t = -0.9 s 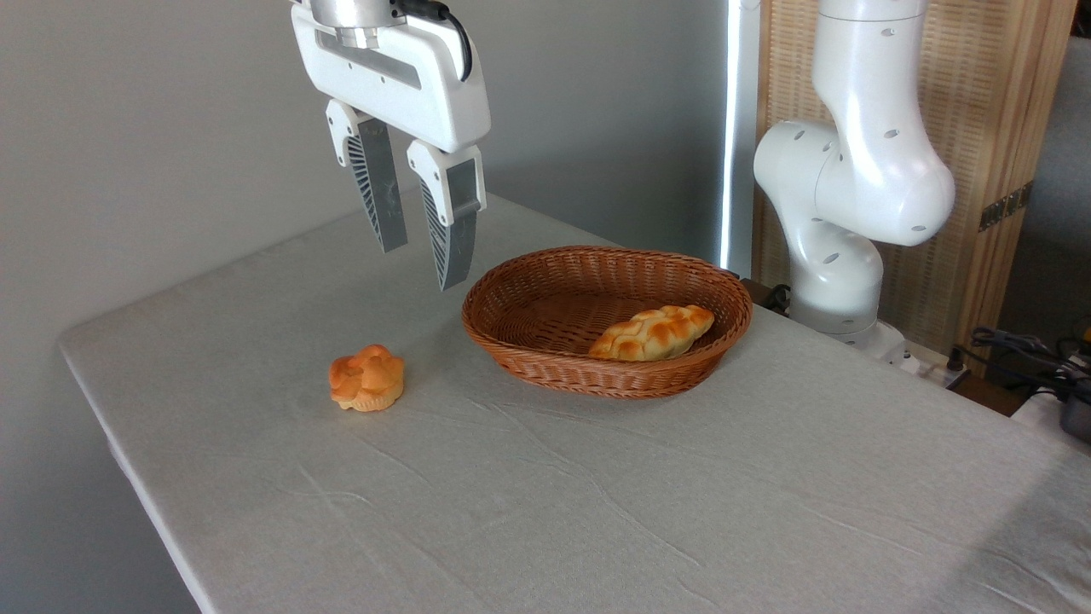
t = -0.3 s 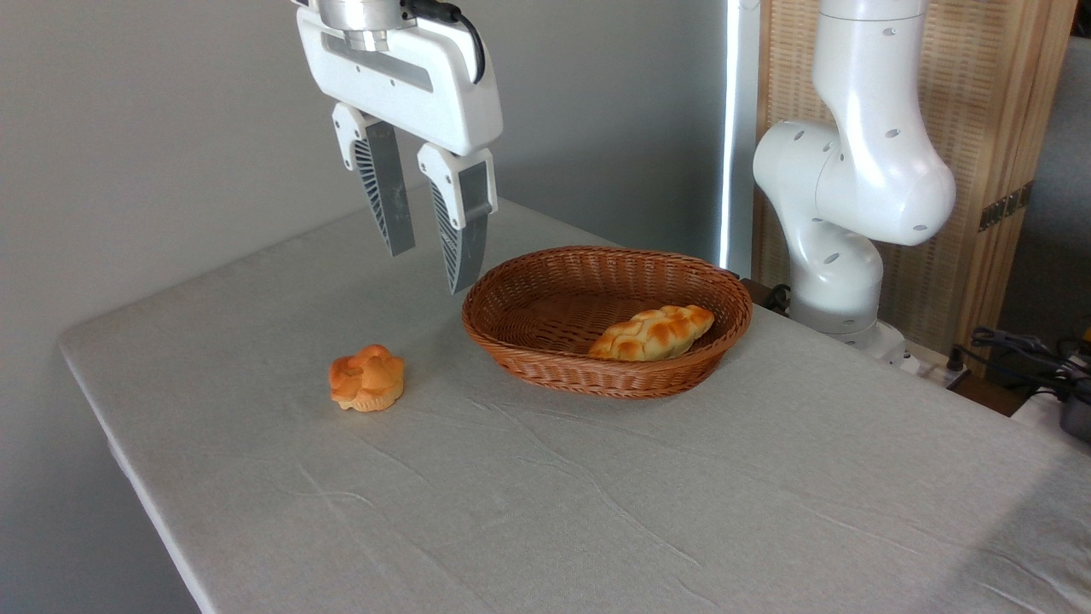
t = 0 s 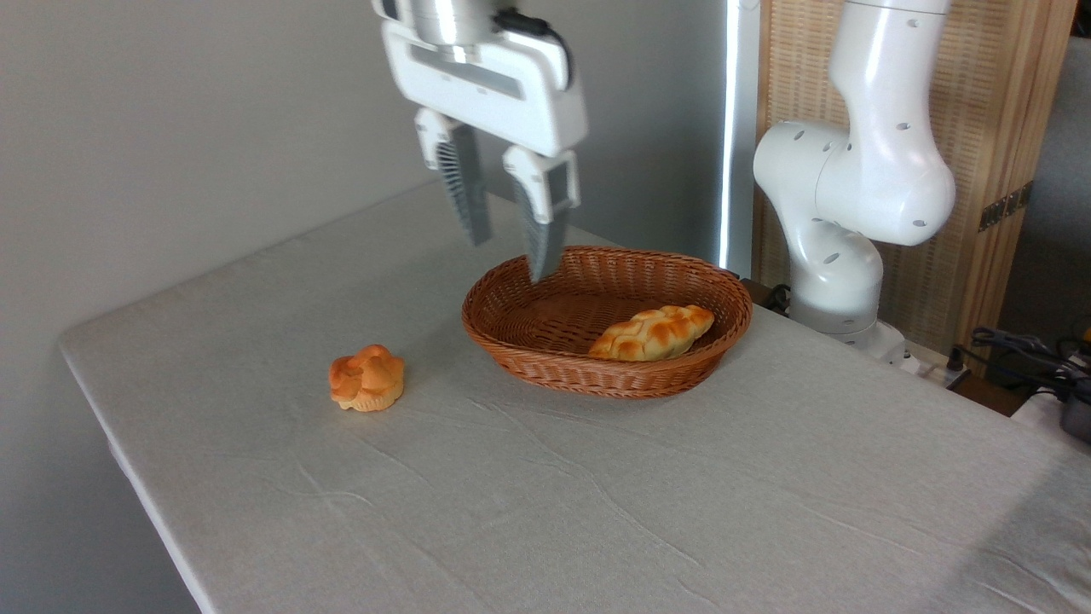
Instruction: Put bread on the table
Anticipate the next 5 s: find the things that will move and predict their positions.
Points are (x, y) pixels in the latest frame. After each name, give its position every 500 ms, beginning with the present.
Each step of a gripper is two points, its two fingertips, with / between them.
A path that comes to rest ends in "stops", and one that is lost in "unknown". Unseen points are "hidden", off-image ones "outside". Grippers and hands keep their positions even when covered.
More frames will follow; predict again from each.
braided bread loaf: (651, 336) (651, 336) (651, 338) (652, 338) (653, 339) (648, 337) (635, 331) (590, 299) (519, 305) (432, 450) (426, 494)
robot gripper: (481, 244)/(542, 280) (600, 287)/(644, 321) (624, 309)/(665, 343) (632, 315)/(670, 347) (641, 322)/(675, 351) (646, 328)/(670, 347) (639, 321)/(656, 335) (602, 288)/(615, 300) (534, 292)/(546, 303) (445, 433)/(458, 447) (432, 463)/(451, 480)

